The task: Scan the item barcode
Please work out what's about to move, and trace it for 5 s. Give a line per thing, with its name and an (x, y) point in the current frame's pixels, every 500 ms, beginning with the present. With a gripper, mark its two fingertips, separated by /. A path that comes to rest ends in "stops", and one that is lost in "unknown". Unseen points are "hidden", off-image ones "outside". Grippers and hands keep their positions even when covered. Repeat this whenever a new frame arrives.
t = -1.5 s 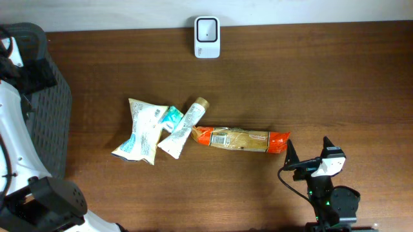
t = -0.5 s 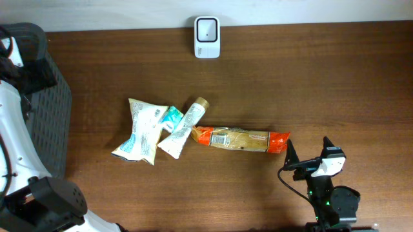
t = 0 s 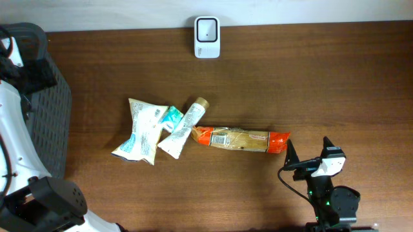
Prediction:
robot's right gripper: (290, 140)/(322, 137) (289, 140)/(322, 137) (283, 143)/(315, 137) (281, 136)/(313, 125) (279, 123)/(310, 115) (272, 125)/(300, 119) (267, 128)/(293, 125) stops

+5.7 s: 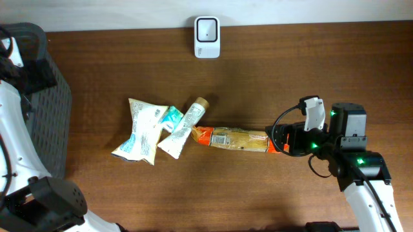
robot's right gripper: (267, 129)/(293, 125) (267, 129)/(293, 125) (251, 128)/(273, 124) (232, 131)/(254, 125) (232, 132)/(254, 126) (232, 132)/(255, 126) (240, 116)/(266, 109) (242, 119)/(268, 112) (242, 119)/(268, 112) (242, 119)/(268, 112) (240, 123)/(267, 116)

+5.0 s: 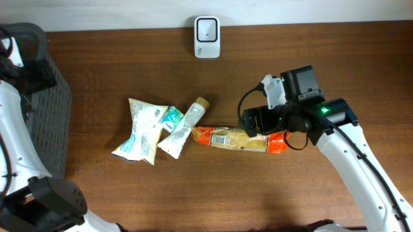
orange spaghetti packet: (241, 139) (241, 139) (241, 139) (249, 128) (258, 110) (251, 111) (257, 110) (240, 73) (223, 37) (226, 35) (228, 34)
robot's right gripper: (240, 123)/(267, 116) (225, 130)/(248, 120) (240, 152)/(257, 129) (258, 135)/(260, 133) (271, 118)/(273, 117) (245, 121)/(266, 115) (254, 122)/(257, 121) (234, 112)/(236, 110) (231, 48)/(234, 46) (239, 36)/(241, 33) (241, 33)/(242, 31)

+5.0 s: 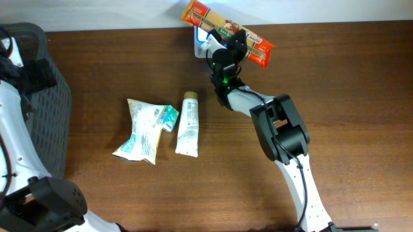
orange spaghetti packet: (228, 34) (226, 33) (215, 39) (294, 87) (325, 108) stops
white tube with gold cap: (188, 126) (188, 126) (188, 126) (188, 126) (188, 126) (188, 126) (200, 124) (212, 123) (214, 124) (213, 125) (211, 117)
robot's right gripper: (241, 33)/(242, 31) (238, 32)/(239, 30) (229, 56)/(233, 53) (317, 109)/(321, 108) (268, 95)/(295, 93) (198, 118)/(207, 119) (190, 129)/(190, 129) (198, 132)/(212, 125) (199, 123)/(222, 118) (210, 128)/(224, 130) (208, 131)/(208, 131)

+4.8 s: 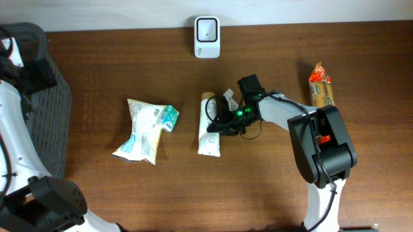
white tube with gold cap: (209, 126) (213, 103) (221, 90) (225, 65) (218, 25) (218, 18) (222, 24) (223, 29) (250, 50) (280, 99) (281, 122)
robot's right gripper: (208, 131)/(211, 133) (213, 116)/(214, 116) (214, 101)/(214, 101) (238, 69)/(239, 69) (223, 23)/(223, 23) (224, 21)/(224, 20) (230, 27)/(230, 27) (222, 28)/(222, 28) (269, 86)/(269, 86) (285, 126)/(309, 124) (184, 98)/(199, 97)

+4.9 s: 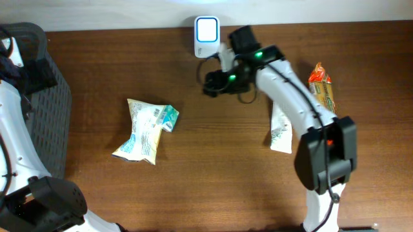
small teal tissue pack: (168, 119) (165, 121) (197, 119) (191, 122) (186, 125) (219, 89) (263, 44) (245, 33) (226, 22) (210, 23) hidden
robot's right gripper: (200, 91)/(219, 89) (162, 119)/(165, 119) (192, 118)/(196, 116) (200, 108)/(212, 103) (191, 130)/(192, 130) (204, 98)/(204, 98) (265, 57)/(265, 57) (210, 25)/(210, 24) (224, 22)/(224, 22) (215, 26)/(215, 26) (219, 53)/(219, 53)

